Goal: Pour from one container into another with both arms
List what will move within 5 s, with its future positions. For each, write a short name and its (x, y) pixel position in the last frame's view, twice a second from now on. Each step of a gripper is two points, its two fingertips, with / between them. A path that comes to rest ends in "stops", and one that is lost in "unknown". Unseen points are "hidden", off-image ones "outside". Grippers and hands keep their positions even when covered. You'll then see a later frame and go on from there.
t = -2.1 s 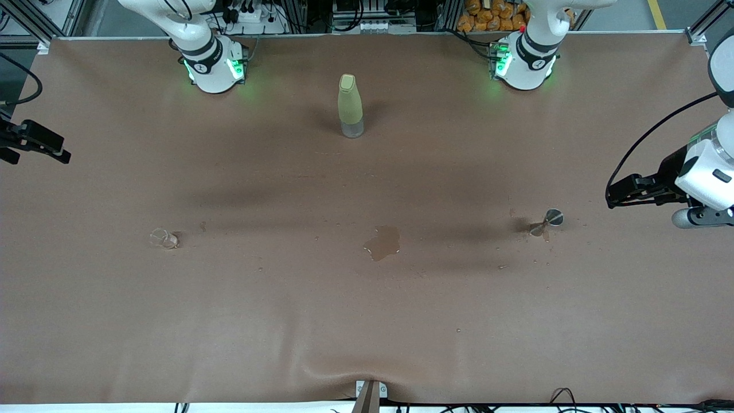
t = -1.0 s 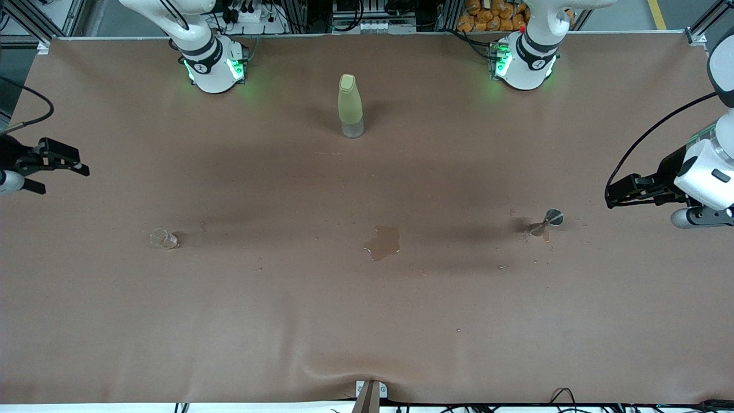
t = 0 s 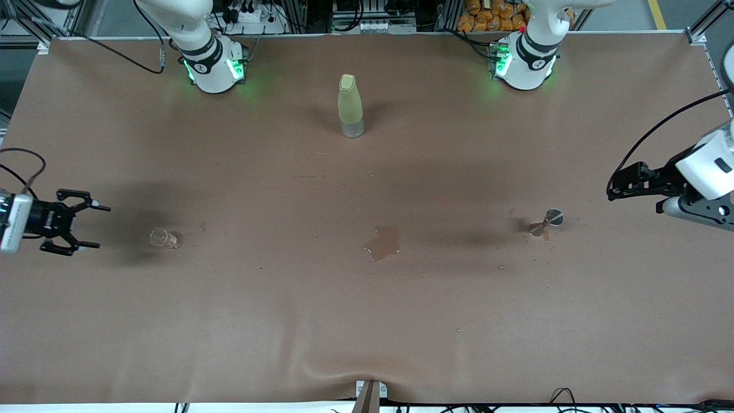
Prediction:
small clear glass: (164, 239) (164, 239) (164, 239) (164, 239) (164, 239) (164, 240) (169, 246) (188, 251) (217, 254) (247, 256) (269, 244)
robot's left gripper: (611, 198)/(654, 209) (624, 200)/(652, 231) (619, 205)/(632, 243) (597, 208)/(600, 243) (573, 207)/(571, 239) (557, 209)/(555, 239) (544, 211)/(542, 241) (542, 211)/(540, 240) (539, 215)/(537, 235) (540, 223)/(540, 230) (542, 230)/(541, 237)
robot's right gripper: (100, 245)/(111, 212) (126, 252)/(135, 220) (144, 255)/(153, 225) (158, 257)/(166, 228) (158, 256)/(166, 228) (164, 250)/(168, 234) (163, 252)/(166, 235) (197, 273)/(199, 255) (235, 284)/(238, 265) (263, 276)/(266, 257) (274, 256)/(279, 236)

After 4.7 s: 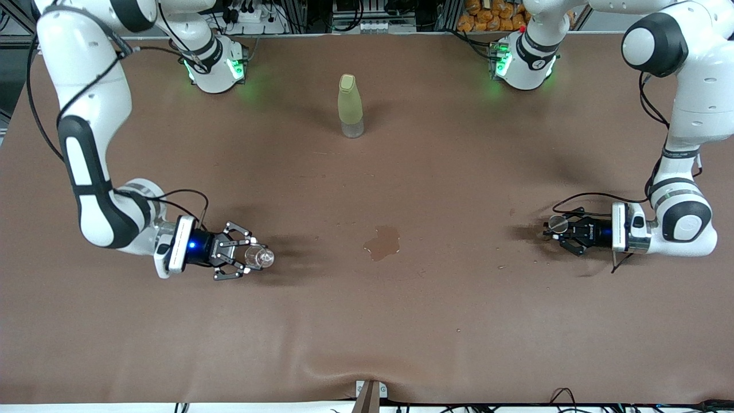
small clear glass: (259, 257) (274, 236) (273, 219) (277, 207) (280, 202) (288, 200) (301, 201) (314, 204) (317, 205) stops
metal jigger: (550, 228) (534, 237) (472, 254) (401, 253) (344, 239) (334, 236) (327, 232) stops
robot's left gripper: (543, 226)/(543, 233) (527, 235)/(527, 243) (467, 254)/(467, 262) (395, 252)/(395, 260) (337, 238)/(338, 245) (327, 237)/(328, 245) (321, 234)/(321, 241) stops
robot's right gripper: (264, 268)/(268, 249) (279, 247)/(284, 228) (278, 231)/(283, 212) (283, 219)/(287, 199) (286, 213)/(289, 194) (297, 208)/(299, 188) (306, 211)/(310, 191) (322, 213)/(326, 194) stops

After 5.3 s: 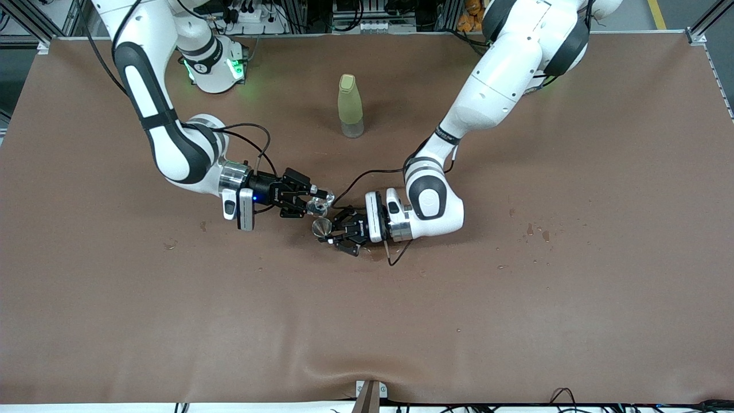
small clear glass: (320, 204) (320, 204) (320, 206) (320, 209) (320, 212) (319, 212) (319, 212) (320, 211) (299, 212) (232, 218) (156, 219)
metal jigger: (323, 231) (323, 231) (323, 231) (323, 230) (322, 229) (322, 229) (322, 229) (322, 229) (324, 231) (335, 241) (384, 267)
robot's left gripper: (317, 232)/(318, 240) (317, 232)/(318, 240) (317, 232)/(318, 240) (317, 232)/(317, 239) (316, 231)/(316, 239) (316, 232)/(317, 239) (316, 232)/(317, 239) (316, 232)/(317, 239) (317, 232)/(317, 239) (327, 244)/(327, 251) (379, 269)/(380, 277)
robot's right gripper: (326, 210)/(329, 196) (326, 210)/(328, 199) (326, 213)/(328, 202) (326, 214)/(327, 205) (326, 216)/(326, 210) (326, 216)/(326, 211) (323, 216)/(321, 216) (326, 213)/(323, 214) (322, 211)/(319, 209) (234, 227)/(232, 215) (159, 231)/(161, 212)

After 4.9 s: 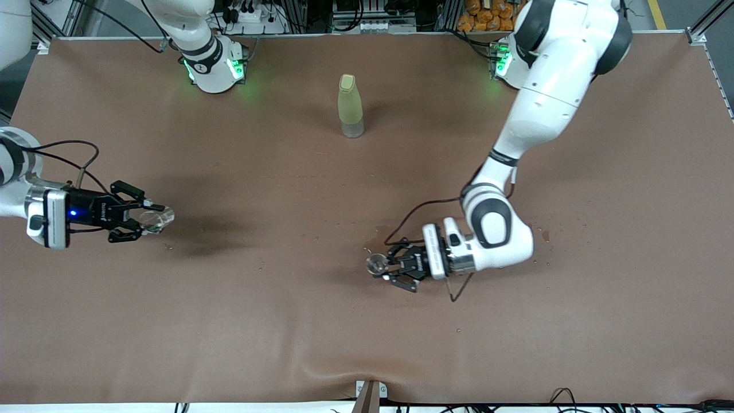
small clear glass: (157, 218) (149, 225) (146, 228) (152, 230) (151, 235) (157, 236) stops
metal jigger: (377, 267) (436, 263) (498, 253) (540, 244) (552, 235) stops
robot's left gripper: (372, 268)/(373, 276) (426, 264)/(426, 272) (493, 251)/(493, 259) (537, 242)/(536, 249) (544, 233)/(544, 240) (544, 233)/(544, 240) (546, 229)/(546, 245) (568, 224)/(569, 243) (600, 220)/(602, 249) (641, 225)/(648, 261) (639, 237)/(649, 277)
robot's right gripper: (162, 230)/(164, 211) (156, 233)/(159, 215) (146, 235)/(149, 219) (154, 235)/(158, 219) (148, 243)/(154, 227) (150, 247)/(158, 223) (137, 248)/(145, 222) (119, 246)/(121, 216) (107, 244)/(108, 210) (95, 237)/(113, 203) (63, 200)/(102, 182)

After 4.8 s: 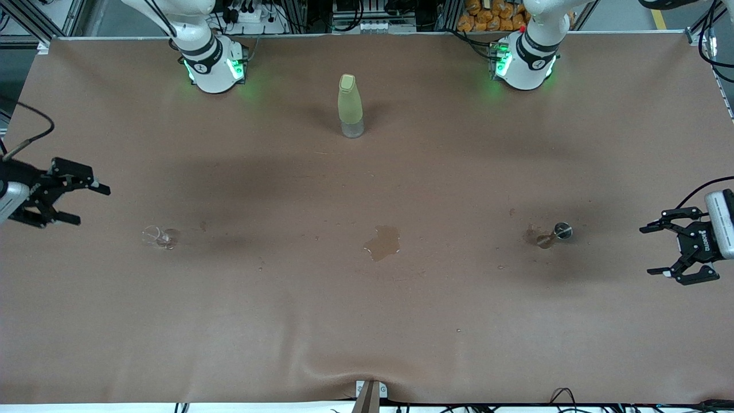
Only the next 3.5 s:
robot's left gripper: (641, 233)/(649, 271) (638, 236)/(652, 278) (633, 236)/(662, 274) (615, 241)/(657, 259) (596, 244)/(639, 249) (619, 227)/(663, 228) (634, 218)/(677, 215) (617, 207)/(660, 204)
robot's right gripper: (80, 220)/(109, 193) (50, 180)/(93, 168) (21, 162)/(66, 162) (15, 153)/(61, 155) stops

